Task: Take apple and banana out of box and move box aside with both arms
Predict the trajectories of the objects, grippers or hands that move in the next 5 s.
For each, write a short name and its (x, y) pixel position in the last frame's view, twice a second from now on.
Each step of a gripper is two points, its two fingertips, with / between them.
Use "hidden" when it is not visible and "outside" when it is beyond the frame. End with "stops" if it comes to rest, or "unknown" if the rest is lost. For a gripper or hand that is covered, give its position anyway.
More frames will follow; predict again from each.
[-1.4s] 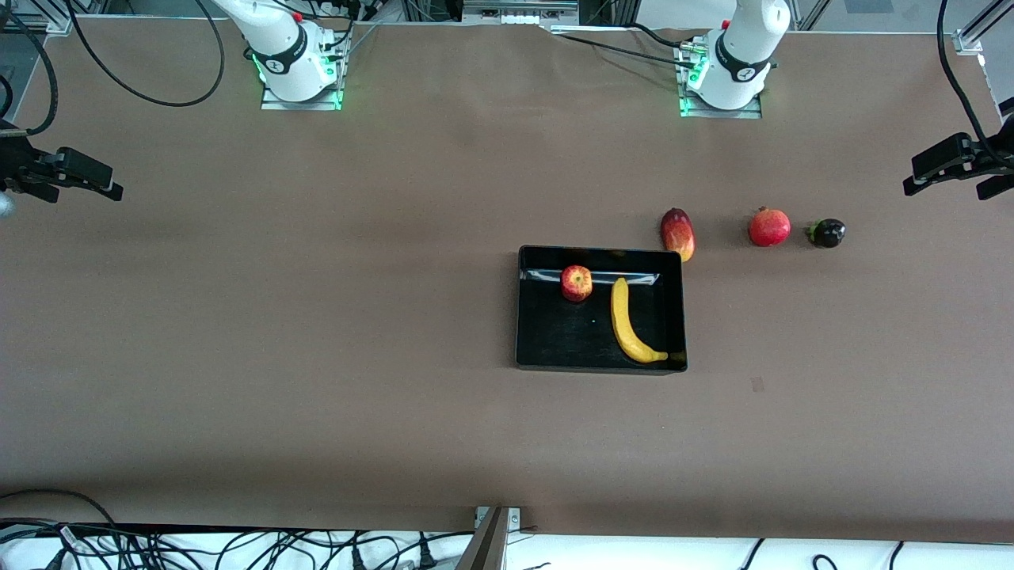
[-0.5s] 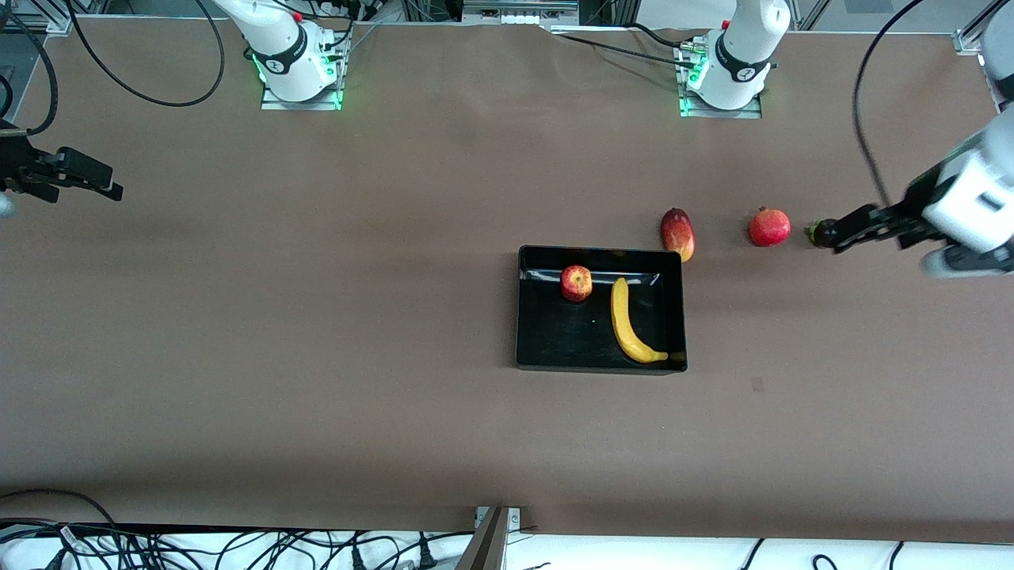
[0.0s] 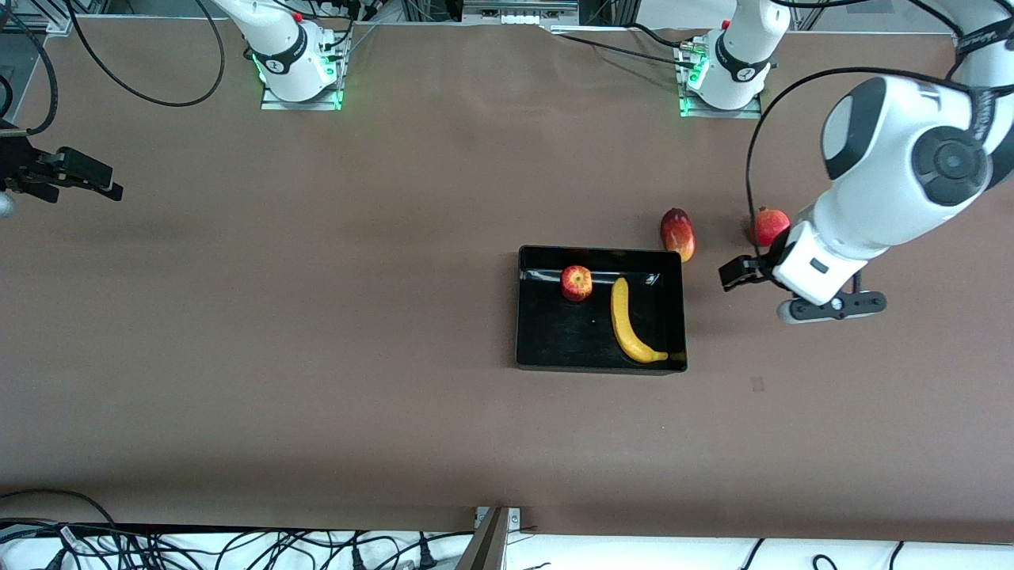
robot's left gripper: (728, 286)/(781, 280) (671, 287)/(720, 281) (605, 291)/(650, 285) (583, 304)/(624, 295) (562, 293)/(603, 283) (559, 289)/(599, 279) (557, 290)/(596, 280) (563, 289)/(589, 282) (563, 290)/(589, 282) (581, 288)/(609, 279) (635, 279)/(667, 270)

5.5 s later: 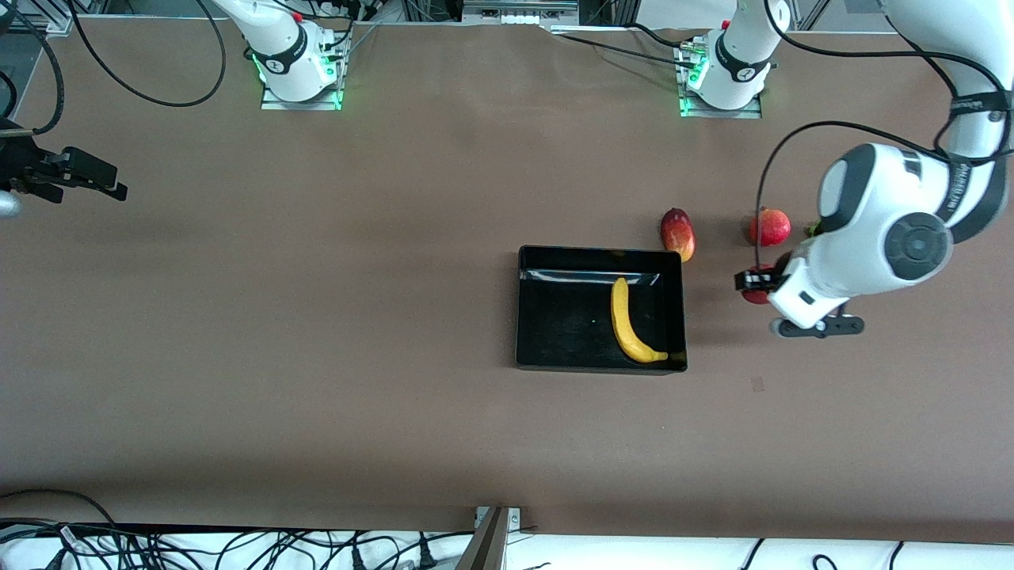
red-yellow apple: (760, 285) (768, 317) (748, 322) stops
robot's left gripper: (742, 286)/(775, 284) (752, 319)/(782, 318) (731, 324)/(760, 324) (726, 324)/(764, 324) (738, 313)/(783, 313) (699, 300)/(745, 295) (644, 297)/(689, 291) (639, 321)/(681, 311) (632, 322)/(675, 313) (621, 318)/(664, 308) (606, 322)/(647, 309)

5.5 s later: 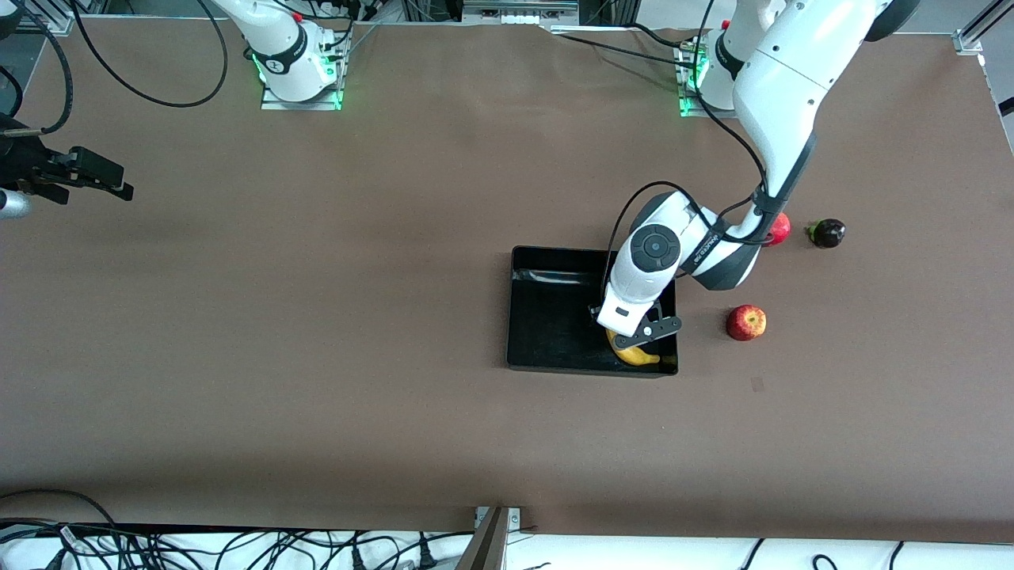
yellow banana: (623, 326) (624, 324) (631, 318) (648, 297) (695, 277) (779, 284) (818, 310) (821, 320) (810, 325) stops
robot's left gripper: (596, 323)/(634, 310) (605, 322)/(623, 315) (614, 320)/(628, 315) (626, 302)/(642, 297) (671, 271)/(689, 268) (762, 282)/(780, 282) (810, 304)/(828, 306) (789, 322)/(805, 324) (792, 319)/(808, 321) (787, 314)/(828, 322) (818, 297)/(868, 301)
robot's right gripper: (69, 198)/(128, 195) (69, 198)/(128, 195) (69, 198)/(128, 195) (68, 198)/(128, 195) (68, 198)/(128, 195) (68, 198)/(128, 195) (71, 198)/(130, 195) (168, 226)/(225, 217) (308, 279)/(360, 277) (423, 272)/(471, 272) (489, 284)/(533, 281)

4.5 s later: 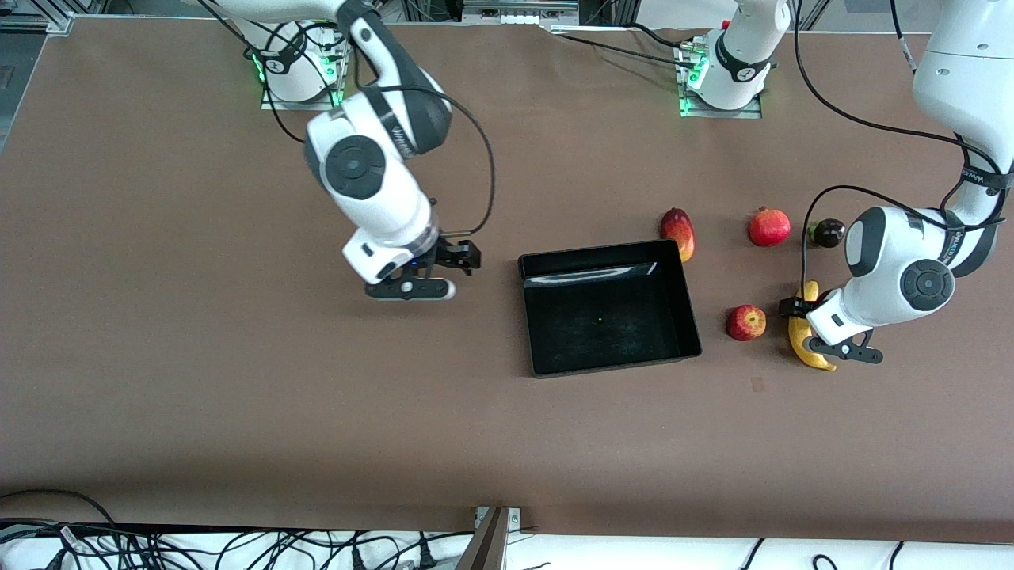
black rectangular box: (608, 307) (608, 307) (608, 307) (602, 314) (535, 352) (424, 338) (325, 312) (316, 303) stops
robot's left gripper: (786, 315)/(827, 322) (817, 299)/(867, 302) (837, 268)/(892, 271) (867, 230)/(932, 235) (870, 230)/(935, 235) (868, 230)/(933, 236) stops
robot's right gripper: (419, 272)/(468, 272) (488, 284)/(532, 281) (505, 295)/(543, 290) (515, 308)/(520, 307) (449, 335)/(451, 335) (353, 315)/(355, 315) (243, 294)/(245, 293) (242, 287)/(243, 287) (242, 283)/(244, 283) (228, 265)/(253, 267) (139, 252)/(190, 252)

